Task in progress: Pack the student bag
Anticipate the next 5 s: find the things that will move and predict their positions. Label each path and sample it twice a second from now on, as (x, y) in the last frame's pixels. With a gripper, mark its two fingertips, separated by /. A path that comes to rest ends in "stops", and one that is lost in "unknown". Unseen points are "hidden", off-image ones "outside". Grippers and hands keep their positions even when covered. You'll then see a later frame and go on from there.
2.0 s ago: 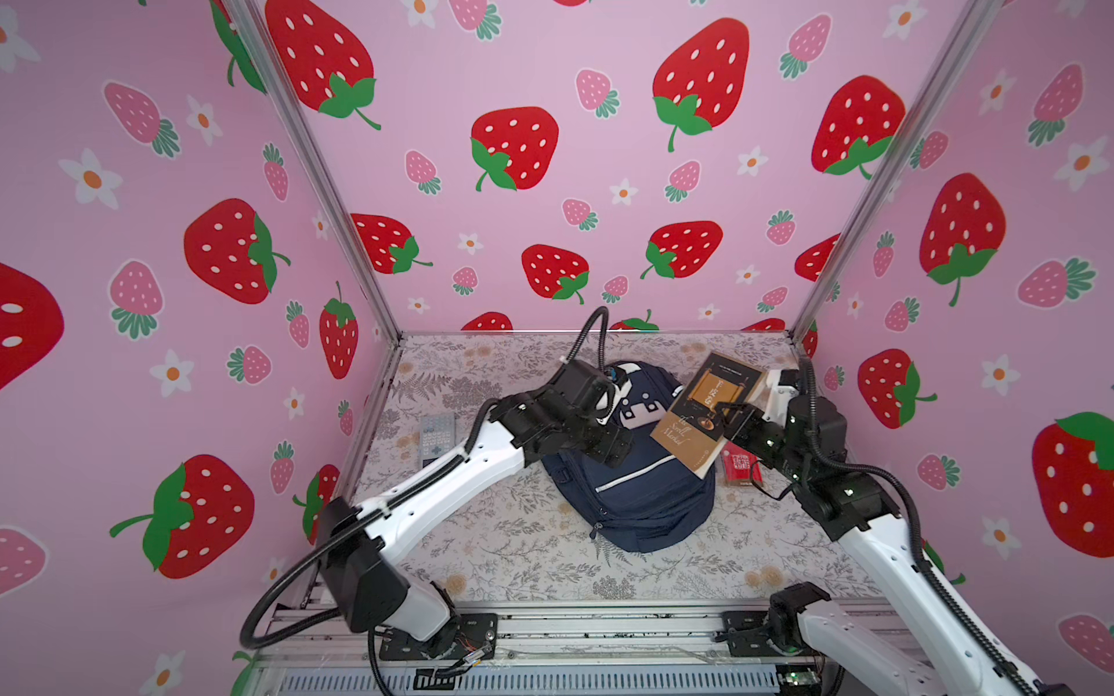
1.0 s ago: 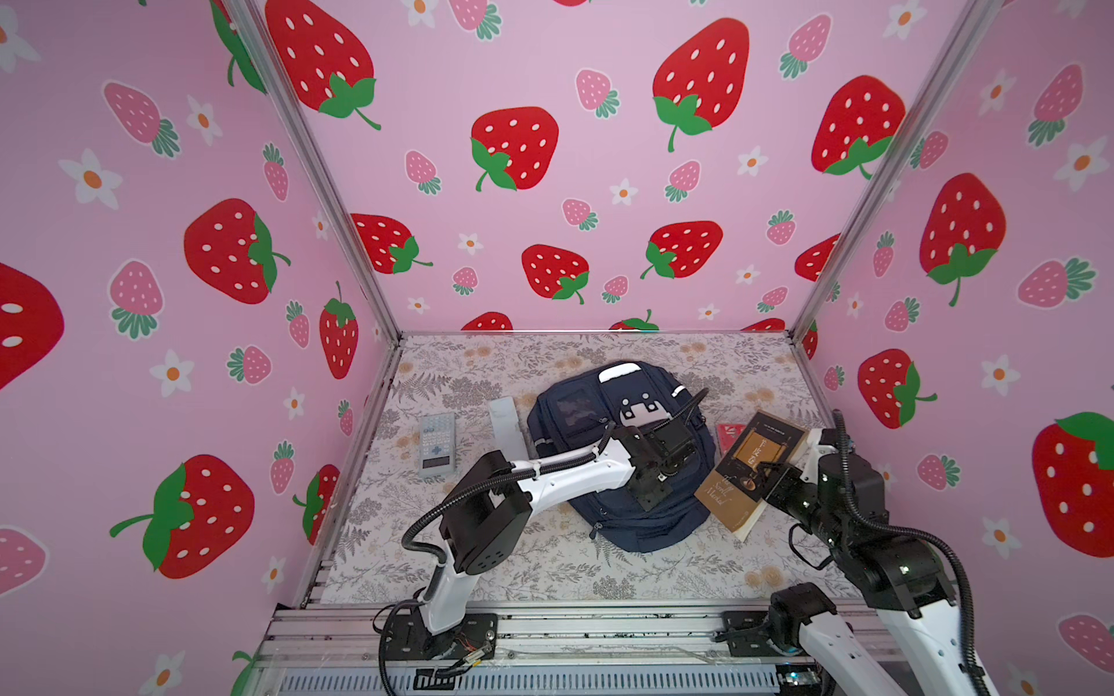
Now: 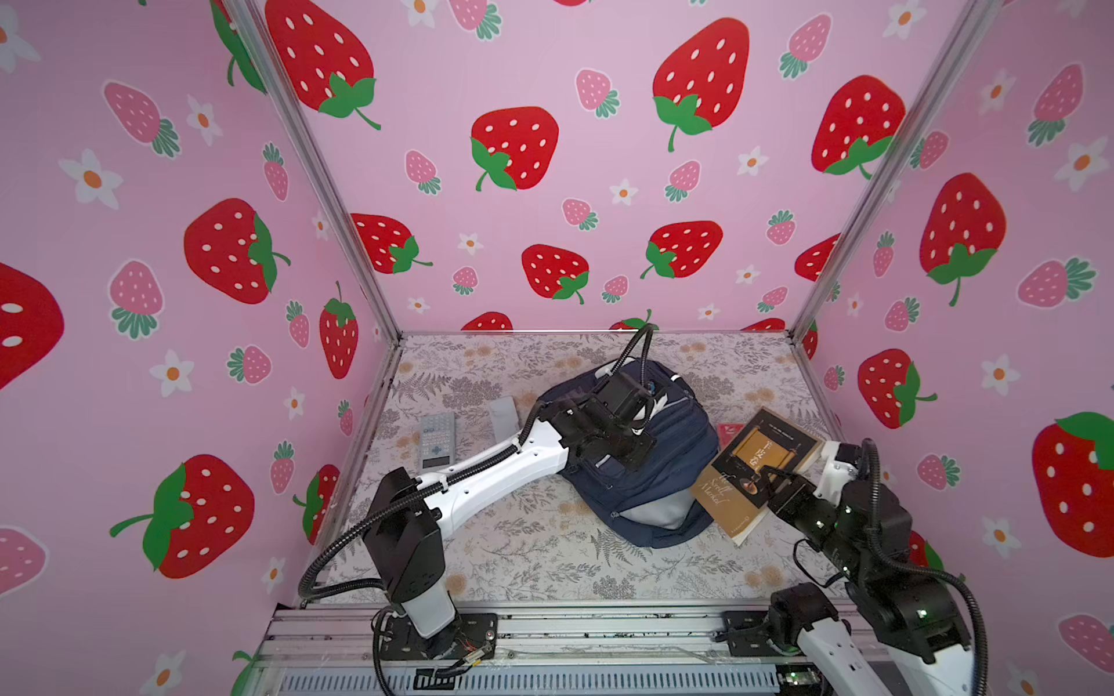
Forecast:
brown and black book: (757, 475) (694, 494) hidden hidden hidden hidden hidden hidden hidden hidden hidden
robot's left gripper: (645, 445)/(647, 446) (646, 443)/(648, 444) (652, 449)/(653, 450) (653, 451)/(654, 452) (651, 450)/(652, 450) (643, 444)/(658, 451) (584, 482)/(611, 480) (597, 499)/(617, 489) (571, 525)/(594, 511) (594, 520)/(604, 512) (610, 509)/(611, 509)
robot's right gripper: (762, 469)/(765, 472) (707, 488)/(708, 491) (690, 476)/(691, 479) (664, 461)/(665, 464) (669, 455)/(678, 471) (709, 493)/(722, 505) (704, 509)/(718, 514) (633, 535)/(647, 531) (605, 544)/(615, 541) (612, 548)/(627, 545) (620, 519)/(637, 520)

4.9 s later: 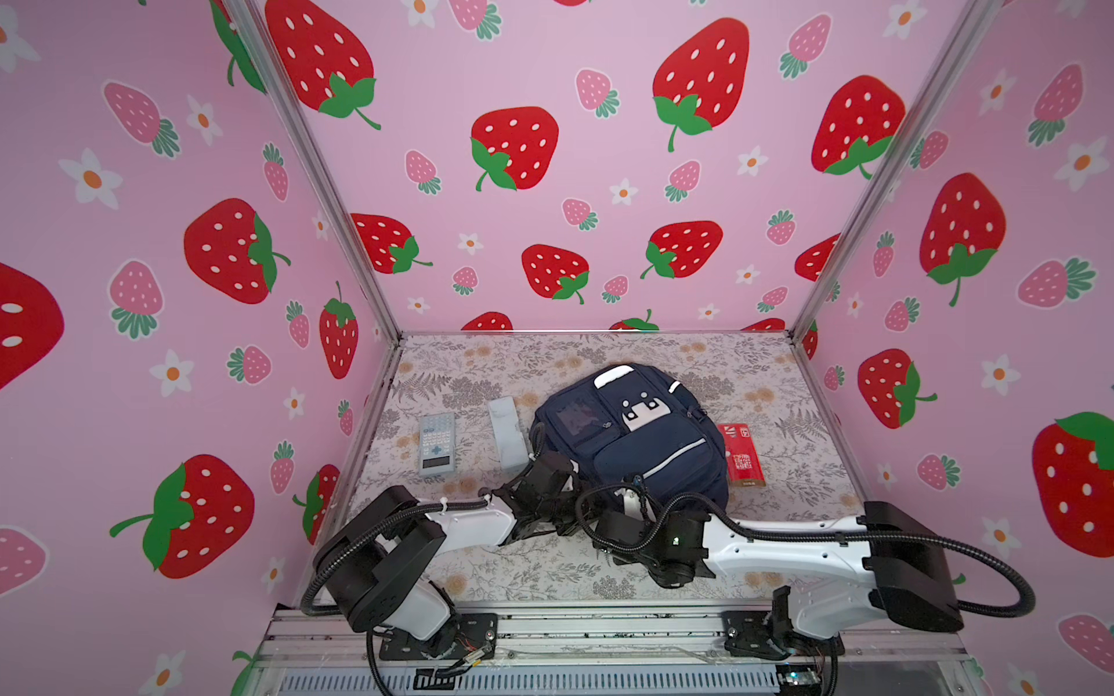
navy blue backpack: (632, 449) (635, 445) (636, 445) (637, 445) (637, 445) (636, 444) (616, 438) (600, 443) (597, 451) stops
robot's left gripper: (607, 511)/(608, 511) (621, 501)/(621, 500) (621, 501)/(622, 500) (625, 498)/(626, 497) (625, 496)/(626, 496) (622, 495)/(623, 495) (579, 477)/(580, 476) (527, 472)/(540, 456) (561, 513)/(579, 494) (570, 517)/(586, 499) (556, 494)/(581, 501)
robot's right gripper: (619, 528)/(636, 527) (630, 509)/(647, 510) (631, 513)/(648, 513) (629, 524)/(649, 523) (644, 517)/(651, 517) (650, 517)/(651, 517) (680, 513)/(681, 513) (629, 526)/(631, 526) (597, 535)/(599, 535) (606, 532)/(608, 532) (608, 528)/(609, 528)

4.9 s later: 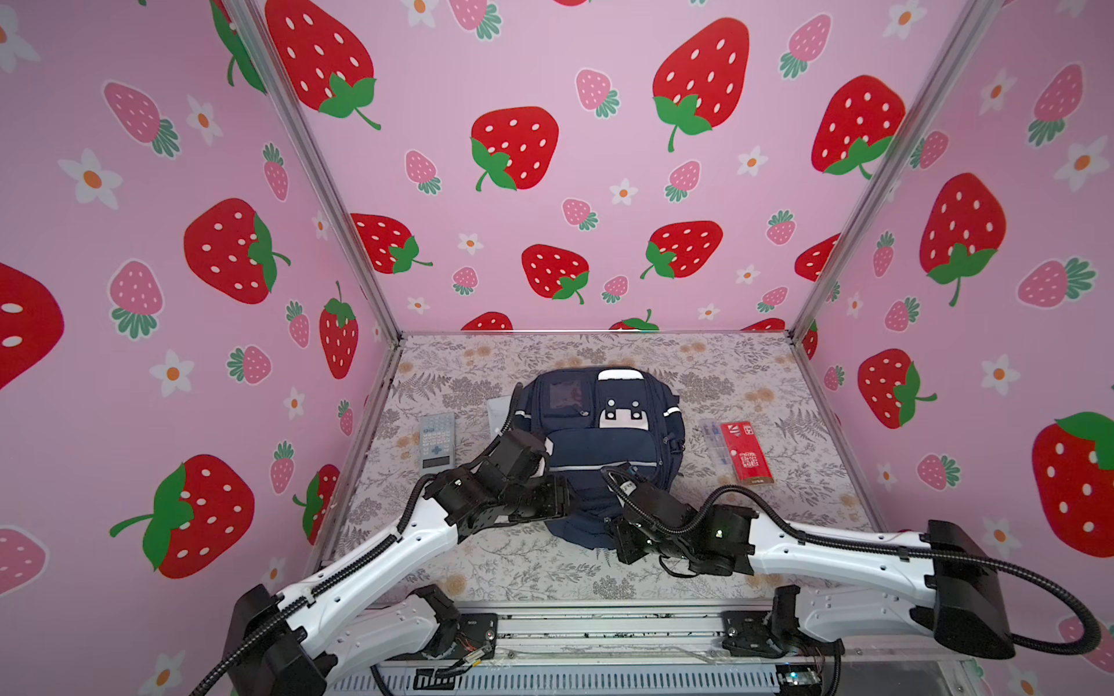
robot's left gripper: (555, 504)/(580, 501) (564, 496)/(586, 514) (597, 508)/(611, 522) (607, 517)/(608, 518) (584, 509)/(585, 510) (580, 517)/(581, 518) (573, 458)/(603, 484) (590, 483)/(610, 511) (592, 473)/(604, 490) (589, 475)/(605, 494) (588, 479)/(607, 505)
robot's right gripper: (608, 528)/(609, 528) (611, 526)/(612, 526) (617, 527)/(618, 527) (627, 517)/(628, 516) (664, 492)/(665, 492) (679, 480)/(680, 480) (673, 458)/(697, 459) (665, 439)/(680, 445) (658, 442)/(670, 448) stops

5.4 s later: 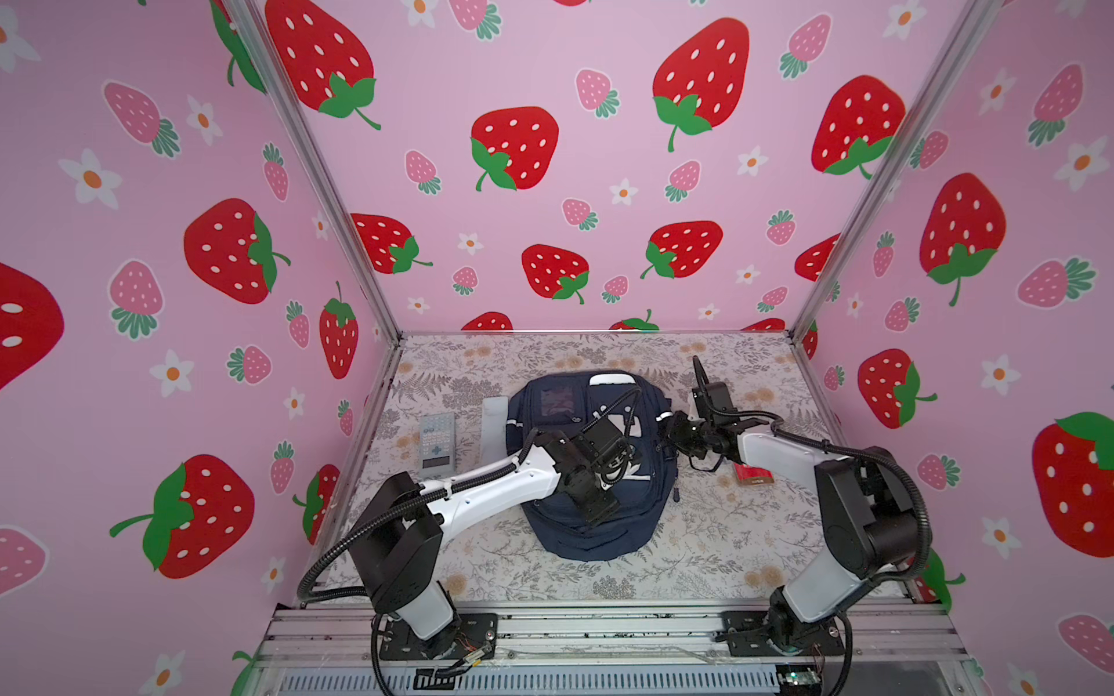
robot's left gripper: (592, 491)/(609, 516) (598, 498)/(598, 499) stops
robot's right gripper: (659, 431)/(668, 438) (657, 434)/(666, 443) (661, 434)/(664, 437) (673, 434)/(674, 435) (679, 451)/(679, 451) (682, 439)/(699, 445) (661, 456)/(674, 454) (663, 455)/(675, 453) (664, 456)/(678, 454) (672, 457)/(688, 454) (669, 465)/(682, 462)

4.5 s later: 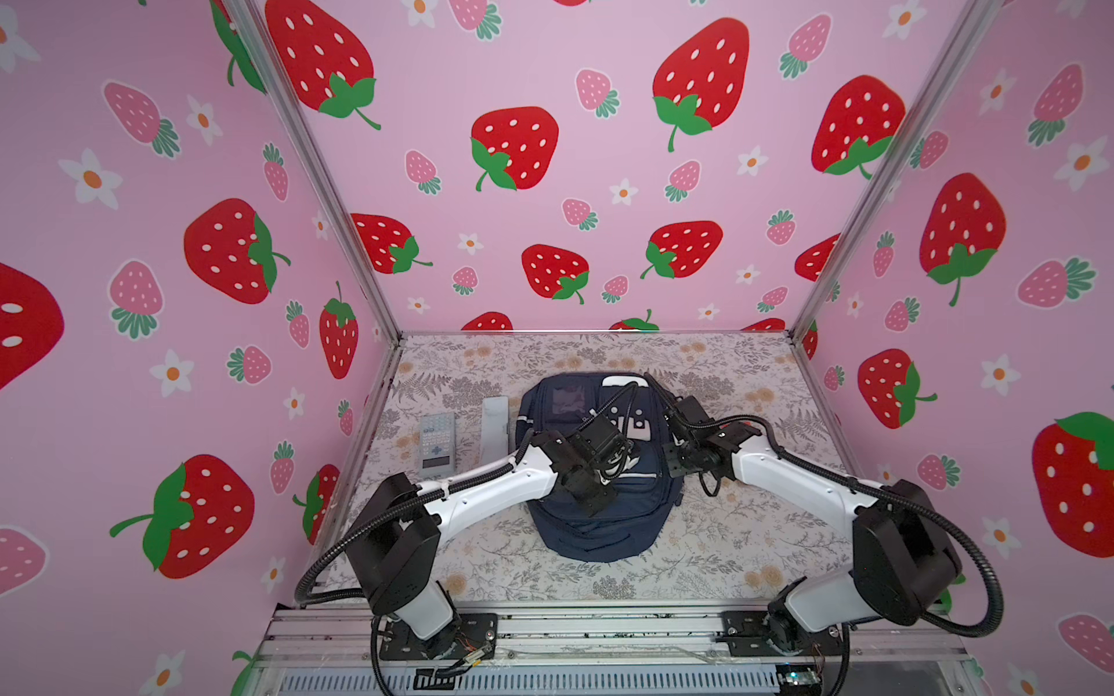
navy blue backpack: (601, 463) (601, 463) (601, 463) (605, 459) (607, 458) (610, 458) (615, 456) (618, 455) (626, 456) stops
robot's left gripper: (600, 494)/(601, 495) (600, 495)/(601, 496) (600, 496)/(601, 497) (591, 482)/(592, 483) (589, 475)/(590, 475) (584, 464)/(604, 478) (567, 469)/(590, 491) (578, 479)/(580, 481) (604, 463)/(605, 464) (615, 460)/(616, 460) (577, 463)/(613, 483)
robot's right gripper: (672, 457)/(688, 455) (669, 465)/(681, 462) (672, 462)/(674, 462) (675, 475)/(677, 474) (648, 503)/(650, 503) (650, 501)/(652, 501) (662, 501)/(663, 500) (666, 501)/(667, 500) (634, 502)/(635, 502) (607, 506)/(613, 504) (631, 482)/(654, 478)

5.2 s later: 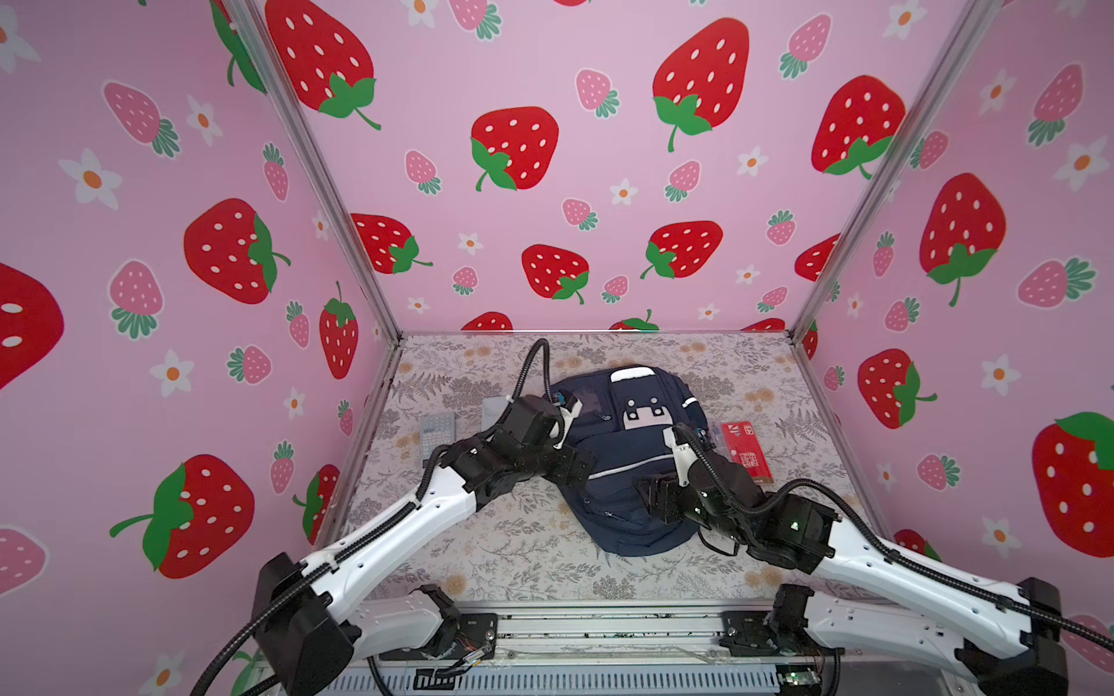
translucent white pencil case: (494, 432) (494, 432) (494, 436) (496, 438) (500, 427) (505, 411) (584, 405) (599, 402) (604, 407) (644, 403) (715, 412)
robot's left gripper: (555, 443)/(594, 461) (483, 453)/(524, 450) (479, 447)/(518, 445) (482, 454)/(514, 452) (488, 458)/(514, 455) (508, 439)/(534, 435) (572, 443)/(598, 446) (588, 438)/(613, 440) (595, 442)/(619, 445) (583, 451)/(622, 462) (605, 472)/(635, 496)
robot's right gripper: (635, 477)/(660, 474) (641, 443)/(666, 443) (650, 443)/(673, 445) (642, 426)/(663, 429) (635, 385)/(654, 391) (621, 397)/(639, 402) (591, 415)/(612, 416) (596, 412)/(617, 414) (602, 418)/(613, 419) (637, 411)/(646, 414) (717, 427)/(725, 432)

